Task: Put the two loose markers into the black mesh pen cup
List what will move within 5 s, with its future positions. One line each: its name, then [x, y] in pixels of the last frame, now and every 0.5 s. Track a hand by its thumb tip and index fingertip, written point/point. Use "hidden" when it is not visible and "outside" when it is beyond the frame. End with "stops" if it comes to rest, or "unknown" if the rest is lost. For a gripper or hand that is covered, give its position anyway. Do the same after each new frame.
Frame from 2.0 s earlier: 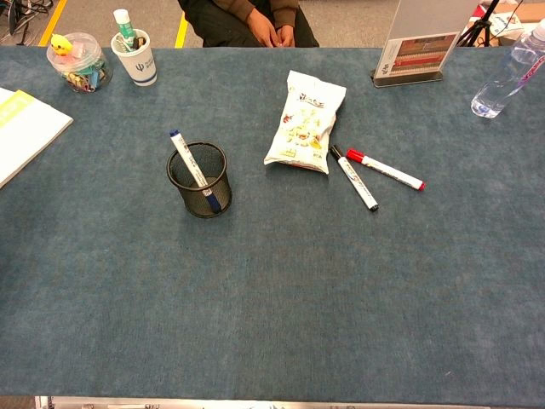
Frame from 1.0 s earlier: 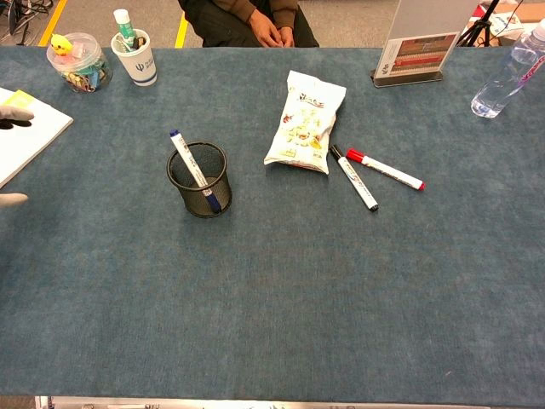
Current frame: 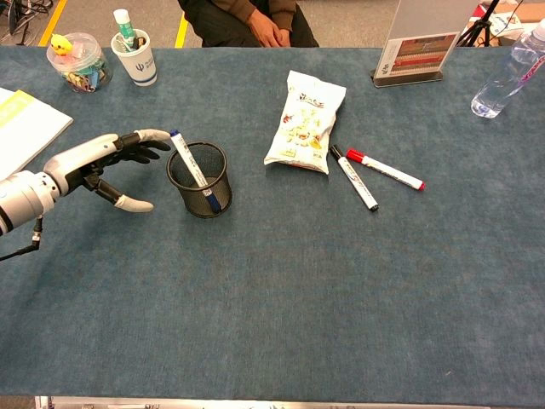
black mesh pen cup: [200, 179] [200, 179] [202, 178] [208, 175] [195, 167] [181, 165] [175, 165] [171, 167] [166, 166] [161, 164] [159, 164]
blue-capped marker: [196, 171] [196, 171] [199, 170] [207, 164] [193, 156] [181, 154] [175, 153] [170, 155] [165, 154] [161, 152] [159, 152]
red-capped marker: [386, 170] [386, 170] [386, 170] [386, 170] [386, 170] [386, 170] [386, 170] hidden [387, 168] hidden [398, 166]
left robot hand: [152, 207]/[169, 135] [183, 202]/[199, 133] [201, 203]/[213, 141] [214, 196]/[208, 137] [200, 193]/[198, 126] [187, 198]/[191, 123] [181, 199]/[186, 123] [176, 200]/[182, 124] [171, 199]/[177, 123] [167, 197]/[173, 121] [165, 196]/[171, 120]
right robot hand: outside outside outside outside [542, 168]/[514, 106] [444, 181]/[421, 153] [407, 195]/[385, 174] [385, 201]/[361, 174] [369, 202]/[347, 183] [357, 201]/[342, 189] [352, 203]/[341, 193]
human hand on the left: [282, 42]/[278, 47] [280, 42]/[273, 48] [280, 42]/[274, 48] [281, 41]/[274, 48] [279, 39]/[272, 48] [280, 39]/[273, 48] [278, 32]/[270, 47] [273, 36]/[264, 45] stops
human hand on the right: [281, 39]/[284, 47] [280, 39]/[283, 47] [279, 39]/[283, 47] [277, 39]/[282, 47] [276, 38]/[280, 47] [277, 38]/[280, 47] [276, 39]/[280, 47] [275, 33]/[284, 43] [271, 31]/[279, 42] [273, 35]/[281, 45] [275, 36]/[281, 45]

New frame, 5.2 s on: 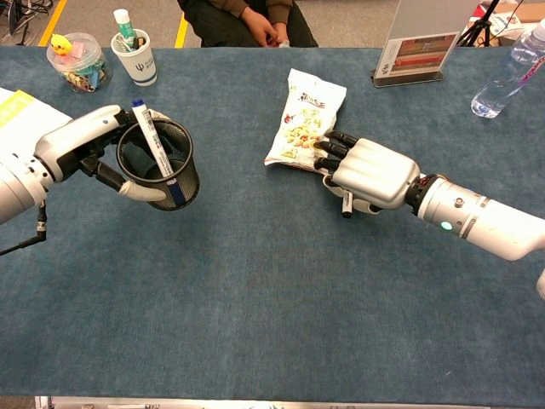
black mesh pen cup: [159, 164] [158, 160] [169, 159] [186, 159] [191, 155] [181, 155] [162, 158] [155, 160] [151, 159] [148, 158] [145, 157]
blue-capped marker: [158, 152] [158, 147] [169, 147] [187, 147] [187, 145] [171, 145] [158, 147] [153, 148] [151, 147] [149, 146] [146, 145]
black-capped marker: [348, 181] [332, 150] [276, 100] [213, 85] [188, 120] [174, 159] [160, 165] [154, 167] [152, 166] [149, 165] [146, 164]
left robot hand: [164, 196]/[170, 120] [164, 191]/[168, 116] [176, 189]/[178, 114] [193, 189]/[195, 114] [197, 186]/[200, 110] [187, 186]/[190, 110] [168, 190]/[174, 115] [161, 191]/[167, 117] [157, 190]/[163, 116] [154, 188]/[160, 115] [151, 187]/[157, 114]
right robot hand: [353, 204]/[342, 194] [333, 166]/[326, 153] [279, 105]/[275, 87] [215, 85]/[213, 61] [200, 112]/[187, 46] [256, 135]/[227, 30] [378, 141]/[354, 97] [439, 166]/[411, 137] [435, 177]/[403, 144] [429, 186]/[398, 148] [415, 187]/[388, 151]

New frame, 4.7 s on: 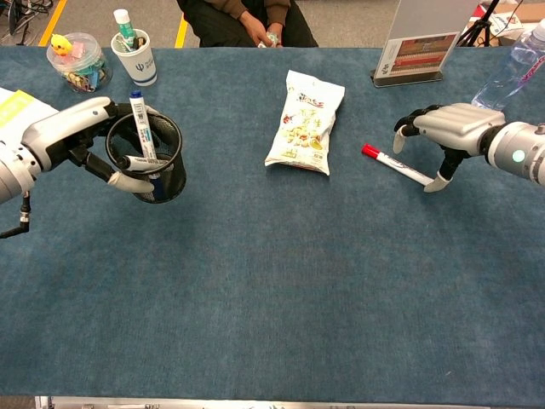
black mesh pen cup: [146, 158] [143, 157] [140, 156] [136, 155] [130, 153] [129, 153] [127, 151] [130, 153] [134, 155] [155, 158] [185, 161]
blue-capped marker: [148, 145] [144, 145] [140, 144] [136, 142] [130, 141] [129, 140] [127, 139] [130, 140] [134, 143] [155, 146] [185, 148]
black-capped marker: [148, 164] [145, 164] [141, 163] [136, 161] [130, 159] [128, 159] [126, 158] [129, 159] [133, 162] [155, 164] [185, 165]
red-capped marker: [400, 166] [400, 166] [395, 178] [388, 195] [386, 204] [385, 202] [383, 196] [377, 188] [361, 172] [306, 110] [225, 66]
left robot hand: [152, 187]/[158, 114] [149, 187]/[155, 113] [146, 186]/[151, 113] [142, 184]/[146, 111] [136, 182]/[140, 108] [135, 182]/[139, 108] [134, 181]/[137, 107] [136, 183]/[140, 109] [140, 185]/[143, 110] [161, 188]/[164, 113] [190, 191]/[194, 115]
right robot hand: [425, 190]/[397, 152] [406, 184]/[381, 150] [395, 196]/[368, 162] [384, 203]/[362, 174] [372, 209]/[356, 184] [368, 210]/[356, 189] [361, 203]/[355, 191] [359, 199]/[353, 189] [346, 179]/[341, 166] [294, 111]/[292, 90] [214, 62]/[213, 35]
human hand on the left: [271, 42]/[260, 45] [272, 42]/[260, 45] [273, 42]/[260, 45] [274, 42]/[261, 45] [273, 42]/[261, 45] [273, 42]/[261, 45] [277, 39]/[266, 43] [288, 31]/[279, 39] [293, 24]/[293, 39] [292, 25]/[295, 41] [279, 23]/[279, 37]
human hand on the right: [268, 32]/[276, 43] [269, 33]/[276, 43] [270, 34]/[276, 44] [270, 34]/[276, 44] [270, 34]/[276, 44] [270, 33]/[276, 43] [273, 30]/[279, 40] [281, 24]/[287, 35] [287, 15]/[294, 25] [286, 14]/[293, 24] outside

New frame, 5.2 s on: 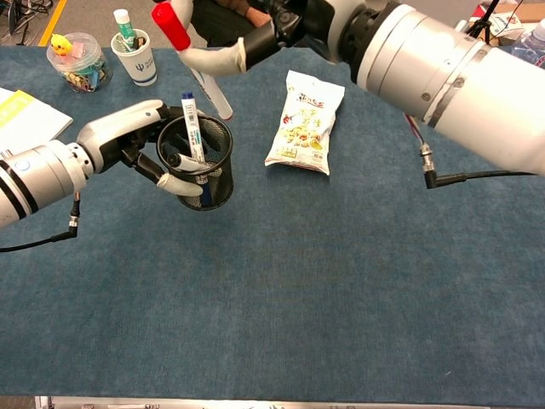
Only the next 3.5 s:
black mesh pen cup: [197, 162] [207, 160] [197, 159] [175, 164] [189, 188] stops
blue-capped marker: [197, 149] [208, 150] [189, 147] [167, 153] [185, 177] stops
black-capped marker: [196, 166] [206, 164] [196, 163] [179, 170] [194, 196] [186, 194] stops
red-capped marker: [193, 61] [184, 126] [186, 157] [173, 169] [186, 195] stops
left robot hand: [202, 192]/[205, 115] [212, 190]/[216, 113] [201, 189]/[205, 113] [181, 193]/[185, 124] [192, 217]/[210, 155] [160, 206]/[181, 125] [85, 173]/[95, 80] [30, 153]/[24, 50]
right robot hand: [181, 55]/[181, 28] [154, 89]/[137, 59] [181, 72]/[152, 24] [329, 66]/[306, 20] [391, 81]/[371, 37] [425, 83]/[406, 40] [449, 84]/[430, 39] outside
human hand on the left: [272, 20]/[269, 32] outside [272, 21]/[271, 36] [283, 26]/[286, 42] [282, 31]/[283, 43] [280, 35]/[278, 45] [275, 35]/[273, 45] [270, 33]/[269, 45]
human hand on the right: outside outside outside [278, 17]/[289, 24] [281, 19]/[292, 37] [283, 18]/[295, 35] [282, 16]/[293, 33] [278, 15]/[287, 36]

